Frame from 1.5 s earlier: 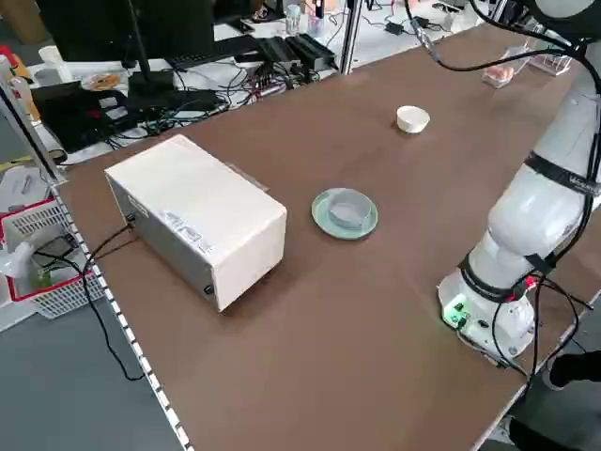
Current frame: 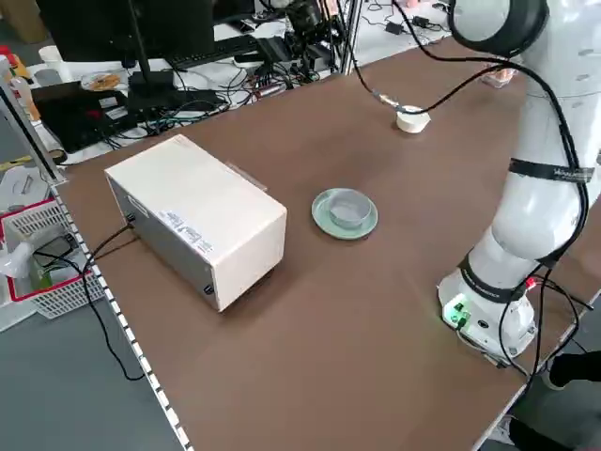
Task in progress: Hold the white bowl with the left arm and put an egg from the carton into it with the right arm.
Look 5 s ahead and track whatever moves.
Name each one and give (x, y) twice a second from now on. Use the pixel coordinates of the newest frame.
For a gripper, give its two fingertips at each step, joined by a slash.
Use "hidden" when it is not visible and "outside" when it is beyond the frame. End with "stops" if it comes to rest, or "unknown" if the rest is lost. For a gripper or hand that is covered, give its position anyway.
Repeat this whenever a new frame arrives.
left gripper: (306, 70)/(315, 68) (330, 85)/(339, 83) (354, 100)/(364, 97) (367, 109)/(378, 105) (373, 113)/(384, 106) (378, 117)/(390, 108) (383, 118)/(395, 108) (388, 119)/(399, 107) (392, 120)/(403, 107) (396, 122)/(407, 108) (398, 124)/(410, 109)

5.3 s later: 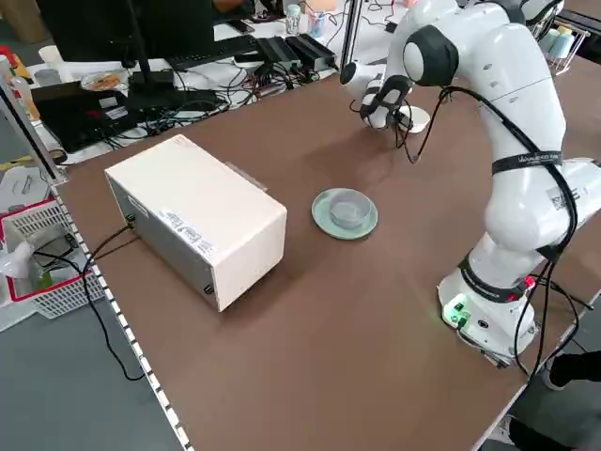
right gripper: (487, 69)/(502, 73) (489, 70)/(501, 73) (489, 66)/(501, 70) (489, 62)/(501, 66) (480, 63)/(491, 67) (471, 63)/(482, 68) (461, 66)/(472, 72) (449, 79)/(461, 84) (436, 92)/(450, 97) (436, 91)/(451, 96) (457, 69)/(471, 75)

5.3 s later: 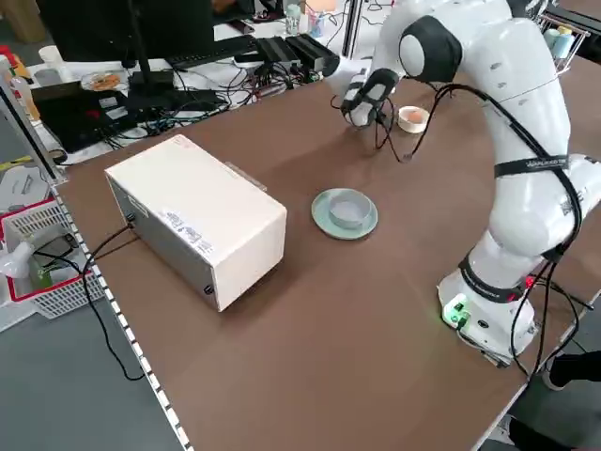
left gripper: (386, 124)/(396, 111) (350, 123)/(358, 115) (325, 114)/(331, 109) (314, 91)/(322, 87) (304, 68)/(313, 65) (313, 55)/(320, 53) (322, 43)/(328, 41) (327, 32)/(332, 30) (328, 22)/(332, 20) stops

